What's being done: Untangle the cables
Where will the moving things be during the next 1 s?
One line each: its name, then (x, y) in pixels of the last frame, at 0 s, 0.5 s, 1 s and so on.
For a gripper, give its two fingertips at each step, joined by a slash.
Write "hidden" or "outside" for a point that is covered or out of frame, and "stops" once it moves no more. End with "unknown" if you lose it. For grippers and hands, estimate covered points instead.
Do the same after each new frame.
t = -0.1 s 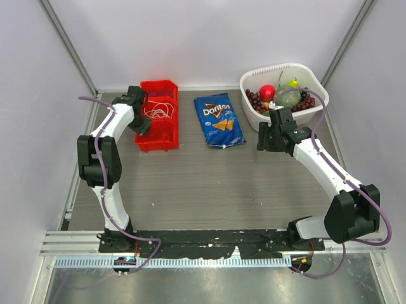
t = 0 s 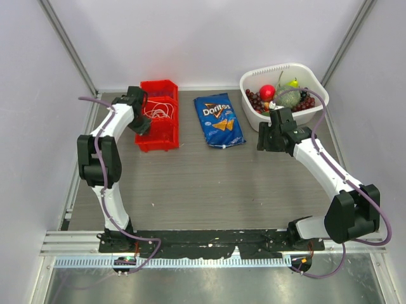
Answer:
robot's left gripper: (147, 135)/(147, 134) (147, 136)/(154, 128) (141, 125)/(152, 113)

